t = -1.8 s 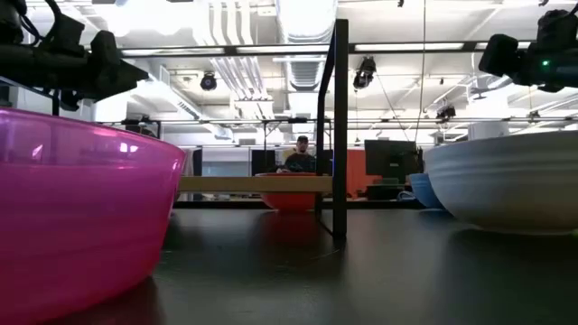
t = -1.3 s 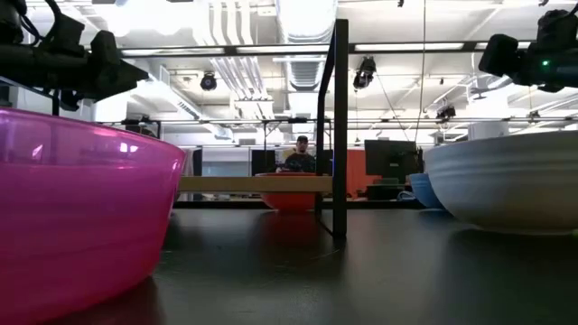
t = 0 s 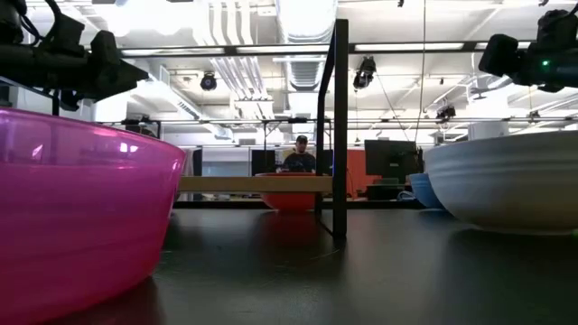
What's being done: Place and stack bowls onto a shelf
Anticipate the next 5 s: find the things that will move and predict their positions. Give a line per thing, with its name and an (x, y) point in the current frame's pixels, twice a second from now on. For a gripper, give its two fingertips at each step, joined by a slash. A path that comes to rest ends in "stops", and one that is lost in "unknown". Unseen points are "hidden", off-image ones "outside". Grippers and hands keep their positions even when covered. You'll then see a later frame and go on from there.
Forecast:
left gripper: (148, 76)/(136, 85) (148, 76)/(136, 85) (148, 76)/(136, 85) (148, 76)/(136, 85) (148, 76)/(136, 85) (148, 76)/(136, 85) (148, 75)/(137, 85) (148, 76)/(137, 84) (149, 78)/(136, 83) (150, 93)/(135, 96) (151, 134)/(142, 130)

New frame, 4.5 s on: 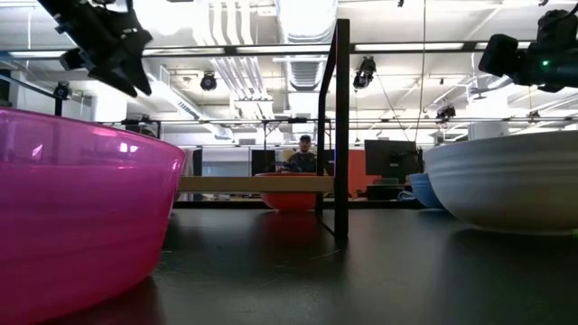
green bowl: hidden hidden hidden hidden hidden hidden hidden hidden (143, 127) (85, 117) (53, 121)
left gripper: (150, 93)/(135, 96) (151, 134)/(142, 130) (154, 164)/(146, 157) (159, 178)/(151, 171) (161, 183)/(155, 177) (163, 187)/(159, 181) (165, 190)/(163, 186) (171, 152)/(169, 148) (149, 118)/(149, 113) (86, 104)/(89, 99) (51, 106)/(57, 103)

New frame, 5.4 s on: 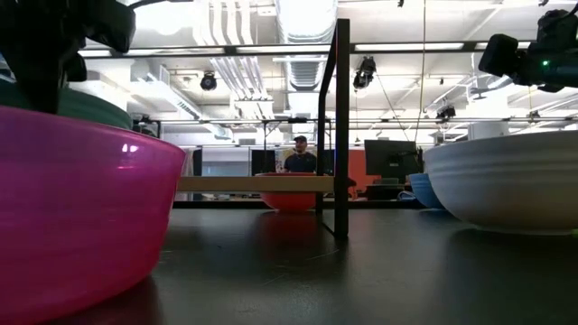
green bowl: (51, 132) (51, 141) (51, 146) stops
red bowl: (290, 192) (290, 192) (290, 192) (290, 192) (290, 192) (290, 192) (290, 192) (283, 190) (271, 188) (265, 181) (251, 154)
left gripper: (49, 120)/(56, 116) (53, 110)/(63, 108) (84, 104)/(95, 103) (155, 109)/(162, 107) (225, 115)/(228, 110) (264, 159)/(269, 152) (268, 185)/(274, 178) (266, 191)/(271, 186) (260, 192)/(263, 188) (260, 185)/(263, 181) (252, 156)/(254, 151)

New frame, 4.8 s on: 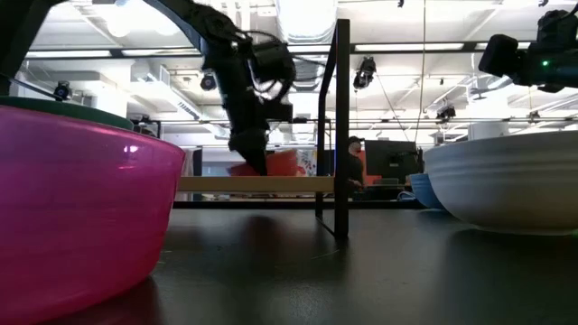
red bowl: (265, 172) (223, 118) (135, 80) (66, 71) (49, 83) (47, 96) (48, 99) stops
left gripper: (265, 177)/(266, 172) (227, 113)/(228, 108) (141, 68)/(142, 62) (69, 57)/(74, 52) (52, 62)/(61, 58) (53, 65)/(65, 63) (82, 59)/(88, 61) (87, 69)/(93, 67) (160, 29)/(165, 21) (181, 18)/(191, 10) (188, 16)/(200, 9)
right gripper: (483, 69)/(510, 78) (483, 69)/(510, 78) (483, 69)/(510, 78) (483, 69)/(510, 78) (483, 69)/(510, 78) (483, 69)/(510, 78) (483, 69)/(510, 78) (483, 69)/(510, 78) (483, 69)/(510, 78) (483, 64)/(498, 75) (472, 56)/(477, 71)

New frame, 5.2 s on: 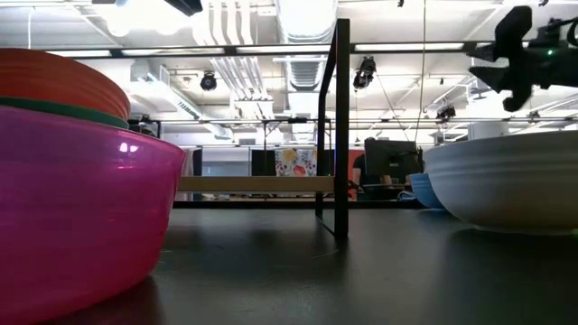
blue bowl: (441, 191) (441, 191) (441, 191) (441, 191) (441, 191) (441, 191) (434, 184) (404, 144) (359, 79) (331, 55) (310, 45)
left gripper: (190, 16)/(202, 10) (189, 22)/(200, 16) (184, 25)/(194, 19) (182, 25)/(192, 20) (181, 26)/(191, 21) (180, 26)/(189, 22) (179, 27)/(188, 23) (187, 24)/(193, 20) (217, 8)/(219, 3) outside outside
right gripper: (467, 53)/(469, 70) (455, 87)/(462, 99) (446, 123)/(455, 130) (438, 141)/(449, 147) (430, 156)/(443, 161) (422, 174)/(435, 178) (422, 180)/(427, 179) (393, 133)/(398, 130) (373, 69)/(371, 62) (359, 51)/(355, 42) (345, 42)/(342, 34)

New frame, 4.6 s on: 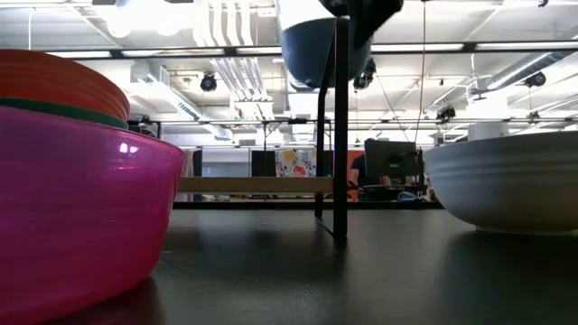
red bowl: (48, 101) (48, 101) (48, 101) (48, 101) (48, 101) (48, 101) (48, 101) (48, 101) (47, 109) (47, 120) (47, 121)
blue bowl: (326, 51) (306, 43) (288, 36) (278, 29) (268, 29) (257, 41) (199, 43) (112, 32) (71, 30) (60, 44) (45, 82)
left gripper: outside outside (263, 15)/(269, 5) (266, 25)/(270, 14) (265, 35)/(268, 24) (258, 44)/(260, 34) (209, 42)/(210, 33) (130, 18)/(132, 12) (92, 16)/(96, 11) (82, 42)/(88, 36) (70, 87)/(78, 80)
right gripper: (356, 49)/(352, 40) (343, 41)/(339, 32) (331, 34)/(327, 25) (325, 29)/(320, 20) (321, 27)/(316, 16) outside outside (316, 10)/(313, 5) (315, 15)/(312, 9) (314, 21)/(311, 16) (318, 23)/(314, 18)

